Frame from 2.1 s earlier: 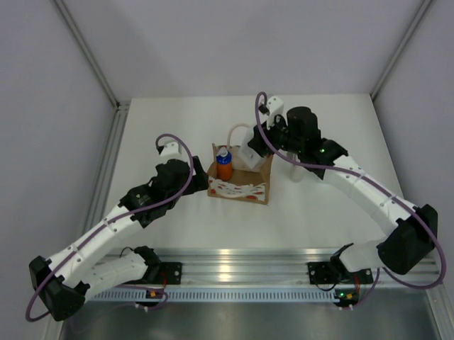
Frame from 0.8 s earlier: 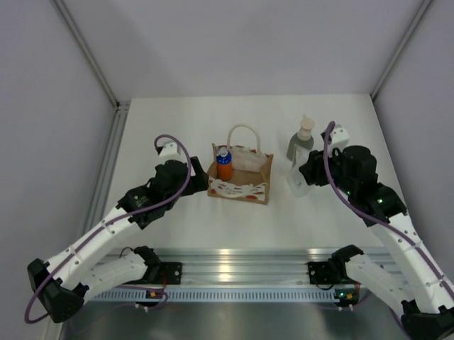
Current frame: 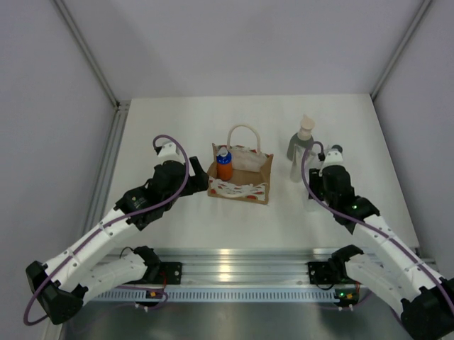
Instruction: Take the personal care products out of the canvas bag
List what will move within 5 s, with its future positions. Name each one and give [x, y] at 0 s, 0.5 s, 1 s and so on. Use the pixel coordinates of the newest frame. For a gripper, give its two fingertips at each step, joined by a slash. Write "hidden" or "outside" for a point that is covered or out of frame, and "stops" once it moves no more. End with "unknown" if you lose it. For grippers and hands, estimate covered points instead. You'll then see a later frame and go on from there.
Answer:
robot's left gripper: [185, 180]/[207, 176] [186, 181]/[209, 176] [184, 180]/[207, 174] [175, 182]/[199, 175] [146, 187]/[173, 181] [137, 188]/[165, 181] [135, 189]/[162, 182] stops
robot's right gripper: [311, 185]/[322, 184] [307, 174]/[329, 175] [277, 158]/[293, 149] [227, 162]/[237, 148] [217, 155]/[225, 143] [216, 156]/[224, 144] [215, 161]/[221, 151] [211, 158]/[218, 146] [212, 159]/[220, 147] [213, 164]/[221, 151] [212, 164]/[218, 154]

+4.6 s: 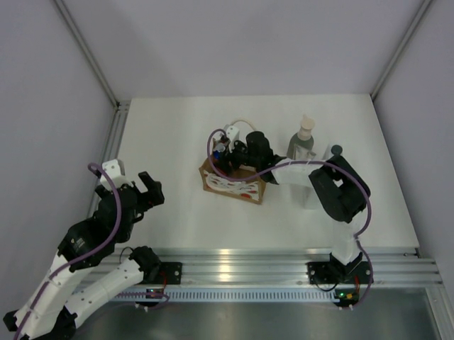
orange bottle with blue top: [221, 161] [220, 161] [223, 163] [228, 156] [235, 147] [259, 147] [276, 171] [278, 200] [273, 209] stops
robot's left gripper: [132, 191]/[159, 183] [132, 191]/[159, 183] [135, 191]/[162, 183] [173, 175]/[199, 168] [175, 171]/[200, 164] [164, 171]/[191, 166] [161, 172]/[188, 171] [160, 179]/[187, 180] [160, 182]/[187, 183] [158, 182]/[186, 182] [142, 180]/[169, 174]
robot's right gripper: [213, 164]/[220, 153] [212, 164]/[218, 154] [215, 166]/[220, 156] [217, 166]/[223, 155] [224, 149]/[231, 137] [251, 146]/[261, 135] [270, 173]/[280, 163] [271, 197]/[280, 188] [265, 207]/[275, 198] [263, 207]/[279, 192] [282, 181]/[306, 171]

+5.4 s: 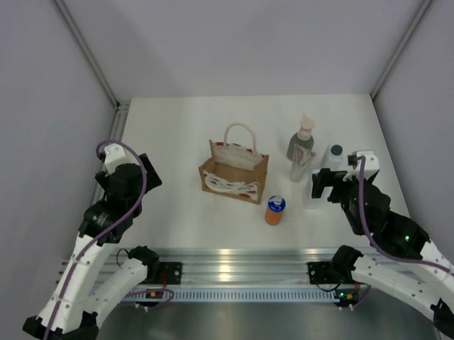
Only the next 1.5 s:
robot's left gripper: [125, 182]/[152, 171] [118, 184]/[145, 171] stops
robot's right gripper: [314, 175]/[344, 173] [349, 175]/[383, 177] [355, 177]/[390, 179] [355, 178]/[390, 180]

